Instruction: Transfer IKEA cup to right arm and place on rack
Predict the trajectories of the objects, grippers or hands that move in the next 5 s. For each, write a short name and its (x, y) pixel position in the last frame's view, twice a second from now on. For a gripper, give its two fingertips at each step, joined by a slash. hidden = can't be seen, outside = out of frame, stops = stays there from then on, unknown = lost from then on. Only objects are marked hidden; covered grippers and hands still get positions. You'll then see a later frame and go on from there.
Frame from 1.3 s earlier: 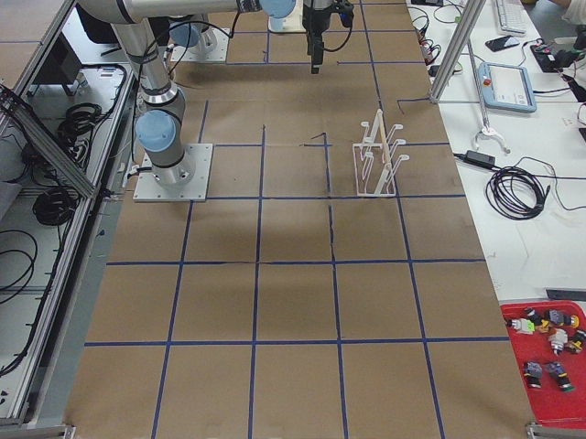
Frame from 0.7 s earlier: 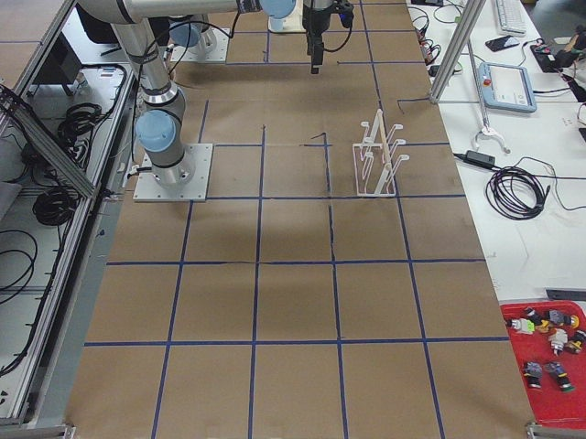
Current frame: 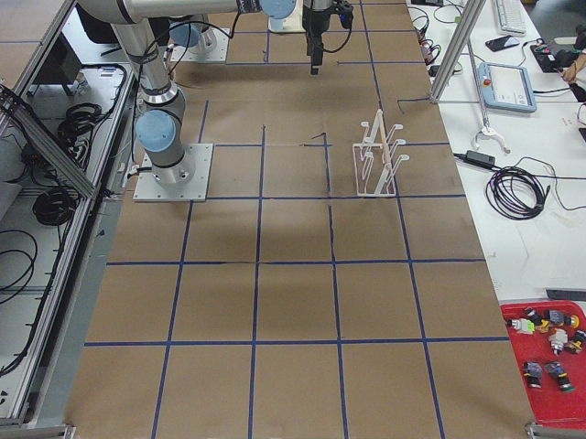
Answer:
robot's left gripper: outside outside outside outside outside/(304, 7) (306, 10)/(306, 19) (306, 15)/(306, 24) (304, 18)/(304, 25) (305, 18)/(306, 18) (308, 5)/(308, 5) outside
robot's right gripper: (311, 57)/(314, 74) (311, 57)/(314, 74) (311, 57)/(314, 74) (311, 57)/(314, 74) (311, 57)/(314, 74) (311, 57)/(314, 74) (311, 57)/(314, 74) (311, 57)/(314, 75) (311, 57)/(314, 74) (311, 58)/(315, 75) (326, 53)/(321, 73)

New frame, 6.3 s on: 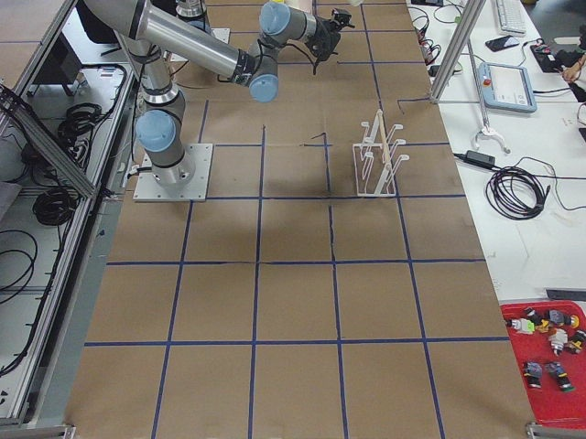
white cup: (353, 0) (345, 11) (341, 18) (338, 23) (335, 27) stops
robot's left gripper: outside (339, 7)/(338, 7) (329, 23)/(328, 23) (325, 27)/(325, 27) stops

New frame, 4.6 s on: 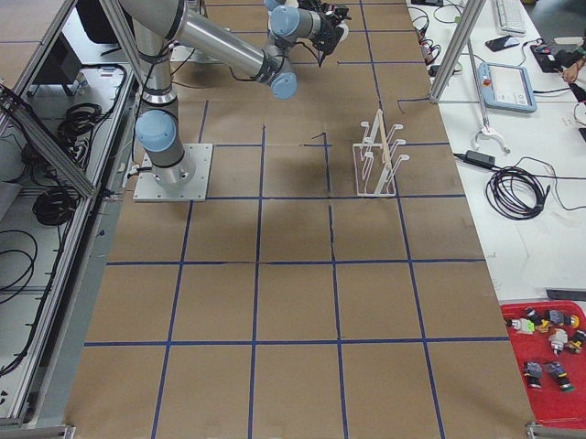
white cup: (337, 29) (338, 29) (338, 28) (337, 28) (338, 29) (353, 36) (367, 43) (381, 57) (393, 77) (406, 97) (410, 113)
robot's left gripper: (326, 27)/(325, 27) (326, 27)/(325, 27) (326, 26)/(325, 26) (332, 26)/(324, 26) (336, 20)/(320, 19) (342, 1)/outside outside (362, 0)/(358, 3) (345, 10)/(345, 17) outside/(320, 3) outside
robot's right gripper: (350, 21)/(337, 43) (350, 21)/(338, 41) (349, 23)/(339, 39) (348, 23)/(339, 39) (349, 23)/(340, 39) (354, 26)/(346, 42) (373, 33)/(368, 52) (394, 55)/(396, 73) (412, 85)/(416, 100) (423, 97)/(426, 111) (421, 105)/(425, 119)

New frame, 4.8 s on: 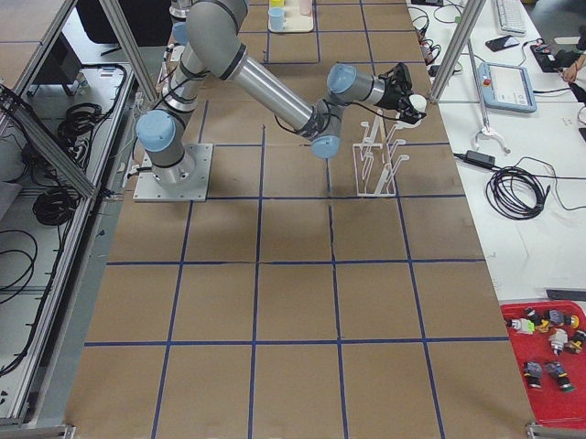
white cup: (413, 109) (407, 119) (401, 130) (398, 135) stops
robot's left gripper: outside outside outside outside outside (280, 3)/(279, 12) (277, 14)/(276, 23) (276, 16)/(274, 25) (274, 19)/(274, 21) (288, 7)/(288, 7) outside
robot's right gripper: (423, 102)/(427, 117) (419, 107)/(423, 121) (414, 113)/(417, 127) (413, 106)/(418, 126) (420, 75)/(428, 96) (418, 34)/(424, 61) (407, 1)/(406, 31) (390, 9)/(381, 37) (368, 16)/(358, 42) (366, 19)/(355, 45) (365, 23)/(354, 48)

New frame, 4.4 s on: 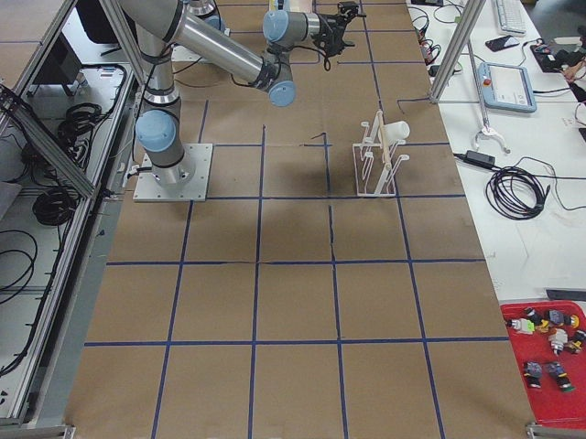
light blue cup: hidden hidden hidden hidden hidden (360, 12) (358, 20) (356, 28) (356, 30) stops
robot's left gripper: (281, 12)/(281, 13) outside outside outside outside (350, 14)/(350, 14) (346, 26)/(346, 26) (346, 29)/(345, 29) (345, 31)/(344, 31) stops
robot's right gripper: (366, 18)/(355, 44) (365, 22)/(355, 47) (364, 25)/(353, 50) (362, 32)/(350, 55) (362, 33)/(349, 57) (358, 29)/(345, 53) (356, 28)/(343, 51) (357, 28)/(344, 50) (361, 26)/(348, 49) (366, 25)/(352, 47) (369, 26)/(355, 48)

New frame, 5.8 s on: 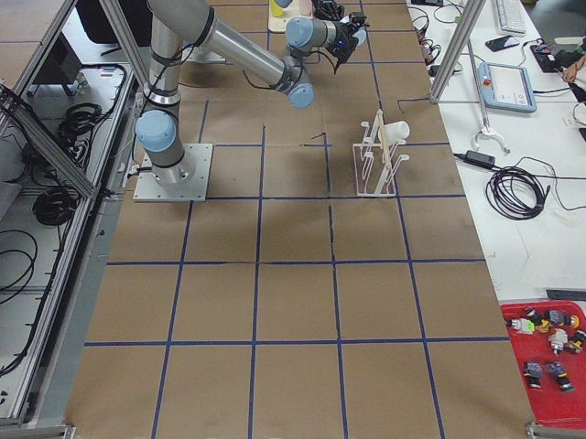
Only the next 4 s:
light blue cup: (354, 33) (354, 33) (354, 33) (356, 34) (363, 38) (371, 43) (383, 61) (397, 85) (413, 108)
robot's left gripper: (342, 33)/(342, 33) (342, 33)/(342, 33) (344, 31)/(342, 31) (349, 29)/(336, 30) (351, 19)/(334, 20) (349, 3)/(336, 4) (353, 2)/(346, 6) outside/(341, 7) outside
robot's right gripper: (368, 27)/(355, 48) (367, 30)/(358, 45) (367, 30)/(358, 45) (367, 31)/(358, 45) (367, 30)/(359, 44) (378, 35)/(370, 50) (390, 46)/(387, 64) (405, 73)/(407, 88) (431, 96)/(436, 110)

